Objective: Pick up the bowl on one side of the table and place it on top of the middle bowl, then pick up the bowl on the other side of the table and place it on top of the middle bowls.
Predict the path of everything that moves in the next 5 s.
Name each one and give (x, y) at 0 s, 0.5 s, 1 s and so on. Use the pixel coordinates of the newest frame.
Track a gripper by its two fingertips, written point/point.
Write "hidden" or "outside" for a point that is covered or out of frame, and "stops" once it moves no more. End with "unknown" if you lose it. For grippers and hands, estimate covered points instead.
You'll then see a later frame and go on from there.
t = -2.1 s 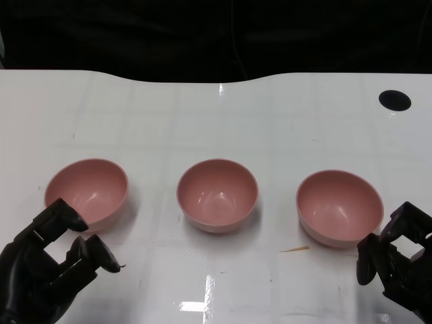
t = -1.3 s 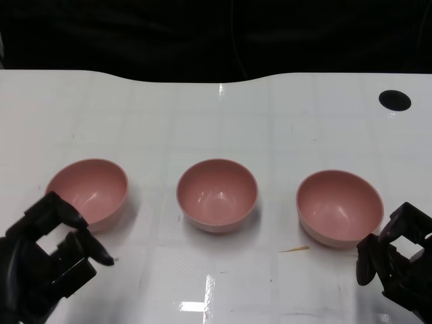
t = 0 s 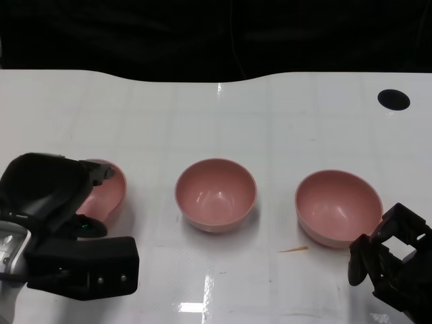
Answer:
pink bowl: (86, 195) (86, 195) (86, 195) (86, 192) (94, 184) (111, 157) (176, 113) (234, 140) (228, 151) (209, 163) (210, 169)
left gripper: (105, 230)/(112, 172) (115, 237)/(124, 188) (106, 242)/(117, 198) (108, 234)/(114, 198) (113, 217)/(113, 184) (121, 197)/(124, 162) (171, 163)/(181, 125) (216, 187)/(234, 157) (211, 196)/(230, 167) (196, 206)/(214, 174) (197, 210)/(215, 179)
right gripper: (368, 240)/(354, 283) (369, 239)/(354, 282) (369, 239)/(354, 282) (369, 239)/(354, 282) (369, 239)/(355, 282) (370, 240)/(355, 283) (367, 240)/(352, 283) (358, 242)/(342, 286) stops

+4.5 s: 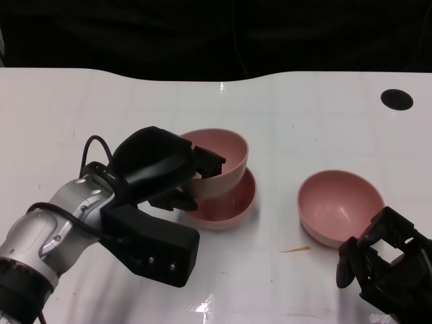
pink bowl: (209, 163) (210, 169) (212, 174) (213, 177) (214, 176) (215, 176) (215, 179) (211, 188) (210, 187) (208, 185) (206, 184)
pink bowl: (217, 195) (216, 194) (215, 193) (213, 193) (212, 193) (211, 193) (210, 193) (209, 190) stops
left gripper: (196, 206)/(214, 174) (197, 210)/(215, 179) (198, 214)/(216, 184) (198, 217)/(216, 190) (199, 217)/(218, 191) (202, 218)/(222, 190) (206, 221)/(228, 186) (212, 230)/(239, 176) (212, 235)/(238, 182) (212, 227)/(238, 184) (212, 220)/(238, 185)
right gripper: (358, 242)/(342, 286) (357, 242)/(341, 286) (356, 242)/(340, 286) (354, 242)/(339, 286) (352, 242)/(336, 286) (350, 243)/(334, 287) (349, 243)/(333, 287) (351, 242)/(335, 286) (352, 243)/(336, 287) (354, 242)/(338, 286) (356, 241)/(341, 285)

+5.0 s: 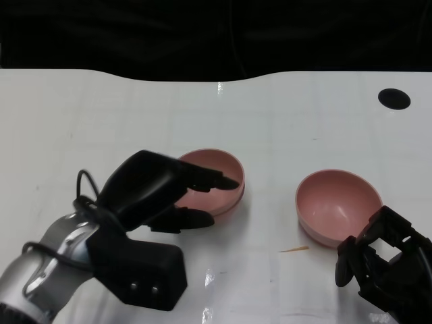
pink bowl: (340, 209) (340, 209) (340, 209) (340, 209) (340, 209) (340, 209) (340, 208) (344, 204) (346, 196) (334, 186) (304, 139)
left gripper: (212, 220)/(238, 185) (168, 234)/(191, 230) (124, 247)/(144, 275) (96, 255)/(113, 303) (92, 253)/(107, 304) (94, 252)/(109, 302) (94, 251)/(112, 299) (92, 251)/(113, 298) (92, 251)/(116, 297) (93, 250)/(119, 294) (92, 252)/(119, 294)
right gripper: (356, 241)/(341, 285) (363, 240)/(350, 280) (370, 239)/(360, 276) (366, 245)/(354, 257) (346, 262)/(327, 217) (332, 273)/(309, 212) (331, 263)/(309, 206) (335, 253)/(317, 201) (332, 246)/(322, 204) (322, 229)/(320, 199) (298, 188)/(294, 160)

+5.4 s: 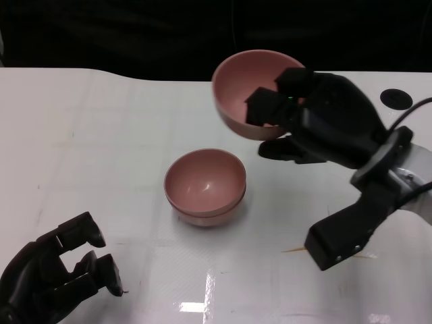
pink bowl: (261, 95) (213, 126) (197, 150) (201, 158) (202, 162) (202, 166) (204, 166) (204, 167) (204, 167) (207, 160) (208, 161)
left gripper: (92, 252)/(119, 294) (98, 253)/(124, 296) (101, 256)/(127, 300) (103, 257)/(129, 301) (105, 258)/(132, 301) (109, 260)/(135, 304) (110, 260)/(135, 304) (109, 260)/(135, 304) (109, 260)/(135, 304) (108, 259)/(132, 302) (107, 257)/(131, 300)
right gripper: (260, 150)/(253, 123) (221, 178)/(209, 152) (208, 199)/(193, 173) (212, 205)/(196, 179) (212, 209)/(196, 182) (213, 212)/(196, 185) (216, 211)/(198, 185) (216, 211)/(197, 185) (216, 211)/(197, 186) (220, 205)/(201, 181) (221, 207)/(203, 184)

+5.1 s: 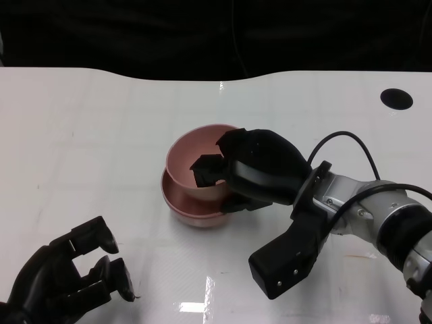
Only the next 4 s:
pink bowl: (208, 162) (205, 167) (201, 172) (199, 176) stops
right gripper: (221, 207)/(203, 185) (221, 214)/(194, 178) (220, 221)/(185, 171) (222, 223)/(179, 162) (239, 207)/(200, 142) (293, 202)/(272, 147) (345, 229)/(305, 228) (354, 246)/(334, 283) (359, 247)/(350, 294)

